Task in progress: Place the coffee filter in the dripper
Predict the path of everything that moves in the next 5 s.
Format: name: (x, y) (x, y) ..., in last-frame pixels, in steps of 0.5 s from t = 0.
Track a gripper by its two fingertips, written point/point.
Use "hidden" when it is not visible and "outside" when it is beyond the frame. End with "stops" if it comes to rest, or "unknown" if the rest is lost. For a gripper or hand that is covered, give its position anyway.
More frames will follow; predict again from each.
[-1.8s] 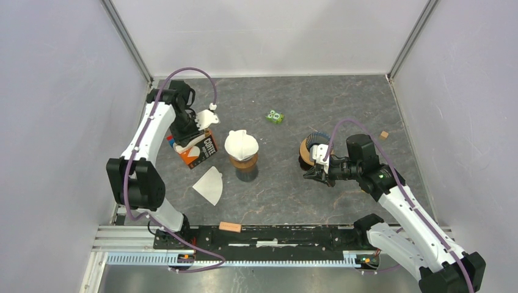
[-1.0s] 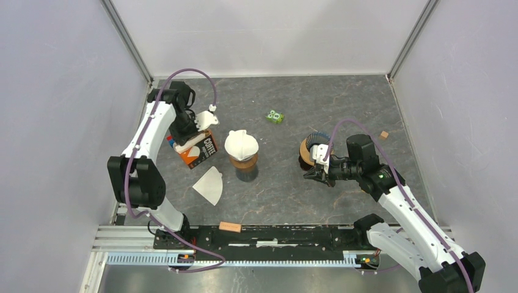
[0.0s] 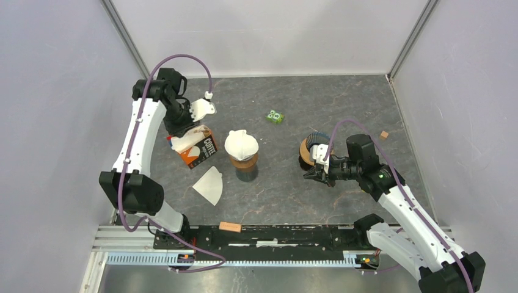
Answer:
white paper coffee filter: (189, 141) (189, 141) (188, 138) (194, 121) (236, 131) (279, 143) (288, 146) stops
robot's left gripper: (180, 132)/(182, 136) (177, 131)/(181, 143) (178, 138)/(178, 138) (179, 121)/(179, 121) (226, 123)/(226, 123) (265, 142)/(265, 142) (254, 128)/(256, 150) (267, 141)/(266, 155) (272, 145)/(271, 154) (273, 147)/(271, 156) (273, 149)/(272, 151)
robot's right gripper: (304, 176)/(304, 176) (303, 176)/(303, 176) (303, 176)/(303, 176) (298, 158)/(298, 157) (278, 135)/(280, 112) (276, 150)/(276, 142) (285, 150)/(285, 150) stops

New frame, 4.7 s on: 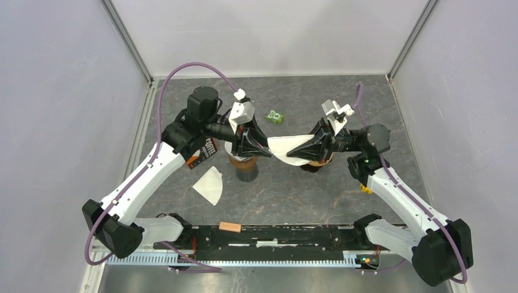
white paper coffee filter: (291, 148) (291, 148) (291, 148) (290, 149) (289, 145) (284, 144) (278, 148) (282, 155) stops
robot's left gripper: (273, 147)/(272, 154) (273, 149)/(272, 152) (272, 152)/(272, 152) (272, 156)/(272, 156) (274, 156)/(274, 156) (275, 147)/(275, 147) (283, 150)/(283, 150) (286, 158)/(286, 158) stops
robot's right gripper: (287, 152)/(287, 152) (287, 151)/(287, 151) (286, 152)/(286, 152) (286, 151)/(286, 151) (286, 154)/(285, 143) (297, 128)/(305, 108) (290, 151)/(294, 132) (289, 152)/(290, 140) (288, 155)/(289, 145) (288, 156)/(288, 146) (287, 158)/(287, 149)

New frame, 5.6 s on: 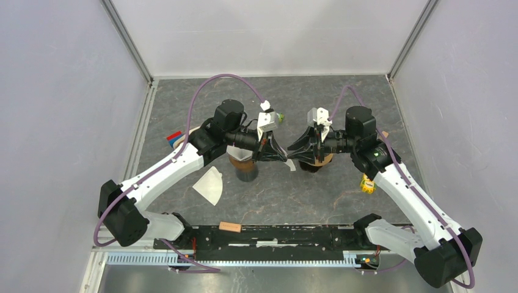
white paper coffee filter: (283, 156) (281, 161) (280, 160) (285, 150) (294, 131) (302, 128) (307, 125) (307, 125) (308, 124) (312, 118) (312, 119)
robot's left gripper: (287, 159)/(287, 159) (287, 160)/(287, 160) (287, 159)/(287, 159) (288, 158)/(288, 158) (290, 138)/(293, 145) (302, 114)/(312, 118) stops
robot's right gripper: (287, 155)/(288, 148) (288, 152)/(289, 148) (288, 156)/(288, 152) (287, 155)/(287, 155) (302, 127)/(302, 127) (309, 120)/(309, 120) (311, 119)/(311, 119) stops

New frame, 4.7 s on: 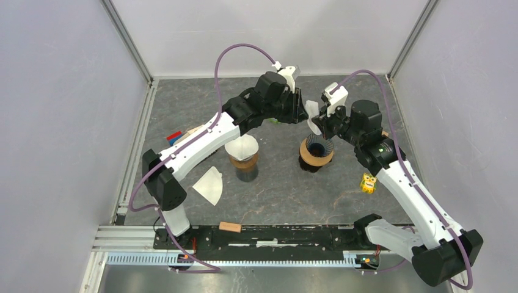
robot's left gripper: (301, 115)/(307, 116) (302, 117)/(311, 119) (304, 119)/(312, 120) (306, 117)/(313, 118) (310, 120)/(311, 120) (308, 120)/(308, 120) (307, 120)/(307, 120) (309, 117)/(309, 117) (316, 119)/(316, 119) stops
robot's right gripper: (313, 118)/(313, 118) (313, 118)/(313, 118) (315, 121)/(315, 121) (315, 121)/(315, 121) (315, 123)/(315, 123) (322, 120)/(322, 120) (328, 118)/(328, 118) (319, 122)/(322, 120) (315, 125)/(321, 120) (316, 126)/(324, 120) (321, 126)/(323, 125)

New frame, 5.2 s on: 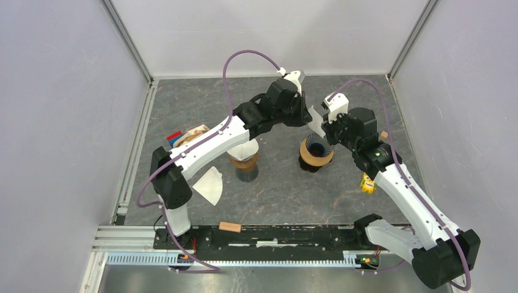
white paper coffee filter: (316, 121) (316, 121) (317, 123) (320, 123) (323, 120) (322, 119) (322, 124) (322, 134) (323, 144) stops
robot's left gripper: (311, 118)/(311, 118) (306, 117)/(306, 117) (307, 118)/(311, 120) (312, 124)/(322, 126) (313, 121)/(324, 124) (312, 122)/(316, 123) (311, 126)/(311, 126) (313, 137)/(313, 137) (315, 153)/(315, 153) stops
robot's right gripper: (323, 125)/(323, 125) (329, 122)/(329, 122) (327, 126)/(327, 126) (325, 123)/(325, 123) (326, 121)/(326, 121) (327, 120)/(327, 120) (331, 119)/(331, 119) (327, 128)/(333, 125) (323, 140)/(336, 128) (328, 136)/(332, 132) (329, 136)/(330, 134)

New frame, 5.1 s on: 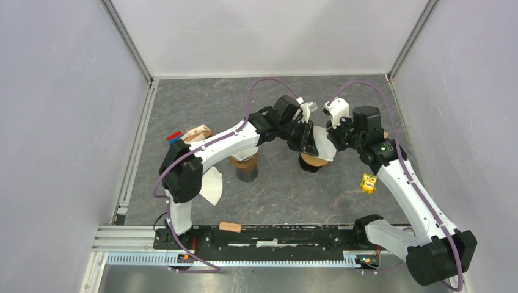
robot's left gripper: (316, 154)/(318, 154) (312, 150)/(318, 151) (312, 147)/(315, 148) (309, 144)/(313, 145) (307, 140)/(312, 142) (306, 138)/(313, 141) (302, 141)/(310, 145) (299, 140)/(311, 146) (302, 139)/(312, 144) (301, 135)/(311, 141) (304, 132)/(314, 139)
robot's right gripper: (328, 136)/(330, 135) (327, 136)/(328, 136) (323, 140)/(328, 135) (324, 142)/(334, 134) (323, 144)/(334, 136) (321, 146)/(332, 137) stops

